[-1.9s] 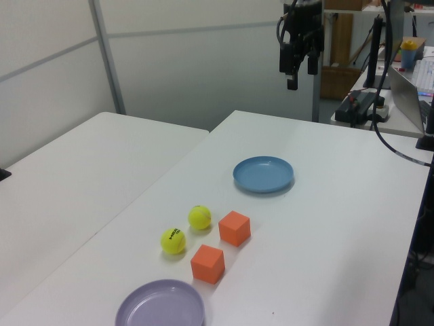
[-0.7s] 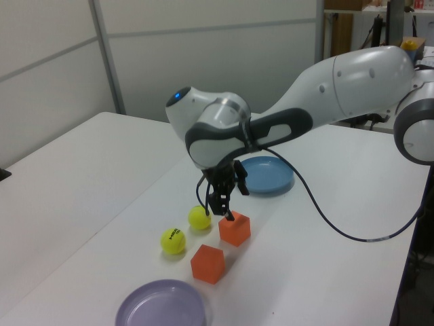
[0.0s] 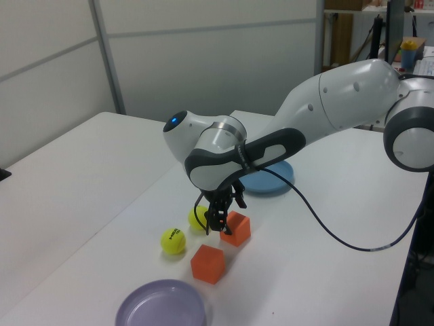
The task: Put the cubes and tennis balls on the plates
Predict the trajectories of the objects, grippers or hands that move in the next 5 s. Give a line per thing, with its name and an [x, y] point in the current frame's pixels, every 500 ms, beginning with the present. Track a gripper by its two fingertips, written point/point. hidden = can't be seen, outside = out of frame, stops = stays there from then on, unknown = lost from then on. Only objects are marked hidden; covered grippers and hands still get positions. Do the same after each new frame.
orange cube: [235, 228] [235, 228] [235, 193] [242, 174] [248, 171] [248, 171] [248, 171] [248, 171] hidden [248, 171] [248, 171]
gripper: [247, 206]/[233, 230] [245, 213]/[233, 235] [242, 195]/[231, 211] [257, 159]/[245, 170] [255, 151]/[238, 168] [221, 176]/[203, 196] [212, 196]/[197, 219] [214, 194]/[199, 217] [220, 224]/[207, 253] [216, 240]/[204, 271] [219, 242]/[210, 269]

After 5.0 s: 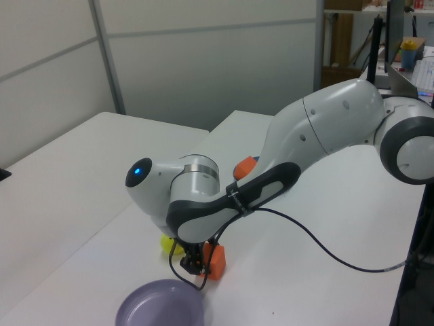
orange cube: [210, 261] [208, 213] [260, 159] [271, 165] [268, 175] stops
yellow tennis ball: hidden [199, 217] [199, 217] [199, 217] [199, 217] [199, 217] [193, 214] [179, 205] [170, 250] [173, 299] [181, 312]
gripper: [219, 242]/[210, 269] [218, 207]/[207, 225] [269, 150]/[257, 165] [281, 140]/[266, 158] [255, 137]/[236, 155] [208, 194]/[193, 217] [209, 199]/[197, 223] [202, 200]/[193, 217] [174, 229]/[163, 250] [177, 272]/[161, 304] [176, 215]/[155, 241]

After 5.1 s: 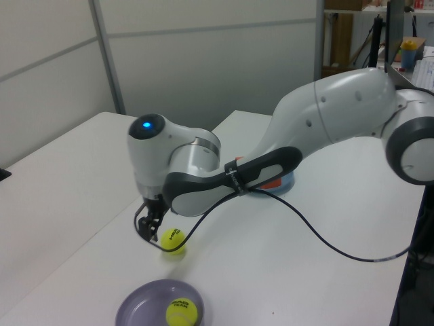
yellow tennis ball: [173, 241] [180, 236] [173, 233] [162, 247] [165, 281] [176, 291] stops
gripper: [178, 211]/[158, 236] [192, 218]/[176, 243] [192, 225]/[181, 243] [170, 231]/[158, 250] [174, 256]/[156, 287] [180, 181]/[159, 207] [229, 130]/[210, 150] [242, 115]/[224, 133] [256, 110]/[236, 127] [266, 107]/[246, 123] [272, 106]/[251, 121]

